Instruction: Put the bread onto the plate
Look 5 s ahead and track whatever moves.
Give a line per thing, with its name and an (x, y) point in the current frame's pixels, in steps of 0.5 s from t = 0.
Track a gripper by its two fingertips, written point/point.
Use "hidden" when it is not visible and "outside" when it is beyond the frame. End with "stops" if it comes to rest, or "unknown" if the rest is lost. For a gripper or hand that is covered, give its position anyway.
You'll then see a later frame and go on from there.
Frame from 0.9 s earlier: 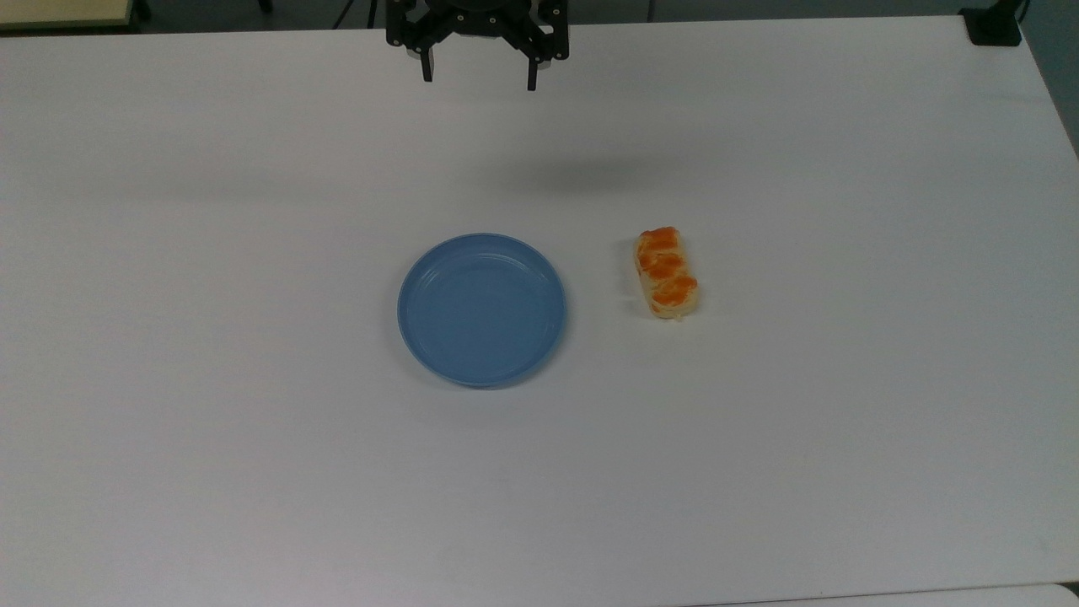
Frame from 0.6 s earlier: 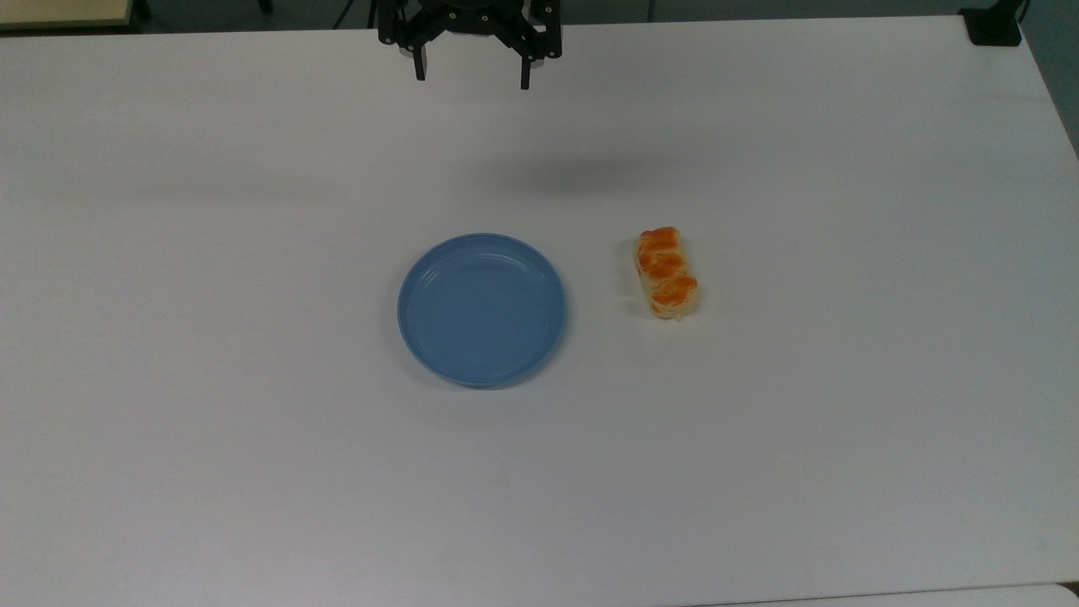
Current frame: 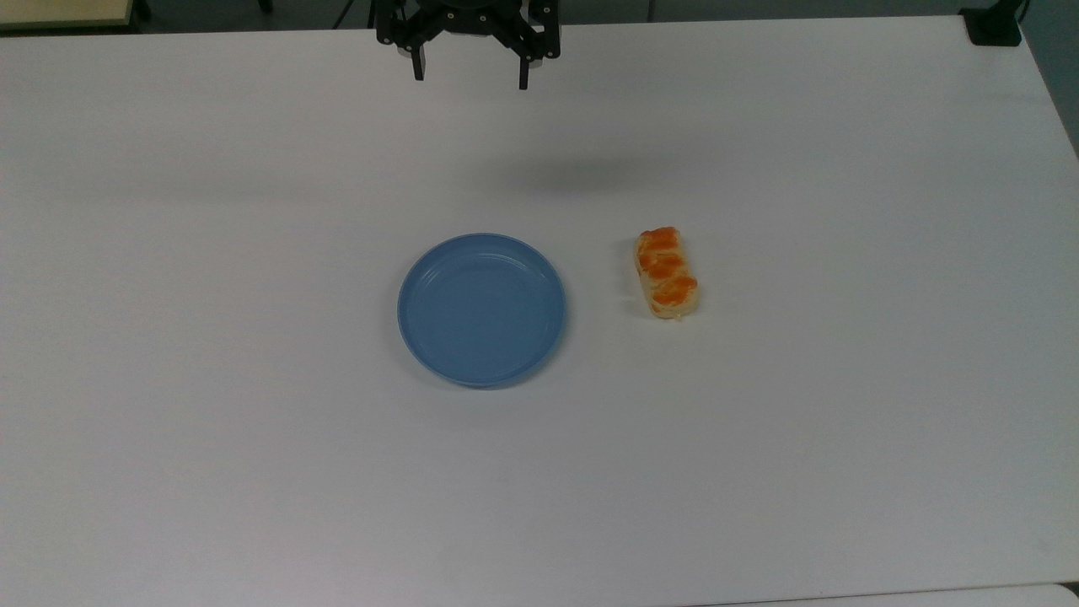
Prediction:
toasted bread: (666, 273) (666, 273) (666, 273) (666, 273) (666, 273) (666, 273) (666, 273) (666, 275) (575, 275) (498, 292) (488, 306)
robot gripper: (420, 79)/(523, 88) (424, 82)/(528, 88) (464, 125)/(564, 125) (509, 158)/(603, 155) (577, 228)/(662, 224) (622, 257)/(702, 255) (633, 275)/(697, 273) (648, 275)/(681, 273) (556, 273)/(592, 273) (479, 289)/(516, 287) (453, 305)/(516, 304)

